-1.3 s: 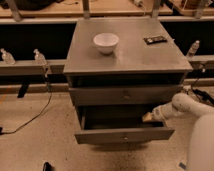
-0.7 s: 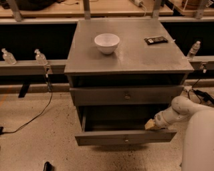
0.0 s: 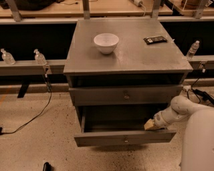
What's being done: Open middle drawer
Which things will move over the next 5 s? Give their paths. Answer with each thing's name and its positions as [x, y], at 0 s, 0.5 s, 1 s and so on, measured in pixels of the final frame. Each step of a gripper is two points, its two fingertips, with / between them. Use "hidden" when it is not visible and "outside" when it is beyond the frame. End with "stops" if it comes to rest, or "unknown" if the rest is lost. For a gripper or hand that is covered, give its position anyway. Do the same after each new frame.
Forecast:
robot gripper: [144, 130]/[144, 125] [144, 130]/[144, 125] [144, 130]/[144, 125] [142, 129]/[142, 125] [136, 128]/[136, 125] [140, 129]/[139, 125] [137, 128]/[136, 124] [137, 130]/[137, 126] [139, 133]/[139, 129] stops

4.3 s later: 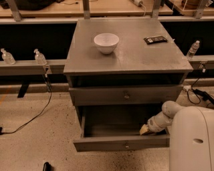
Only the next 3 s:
robot gripper: [140, 135]/[140, 131] [140, 133]/[139, 129] [139, 132]/[139, 128] [135, 130]/[134, 126] [134, 132]/[133, 128] [137, 130]/[137, 126] [140, 127]/[140, 124]

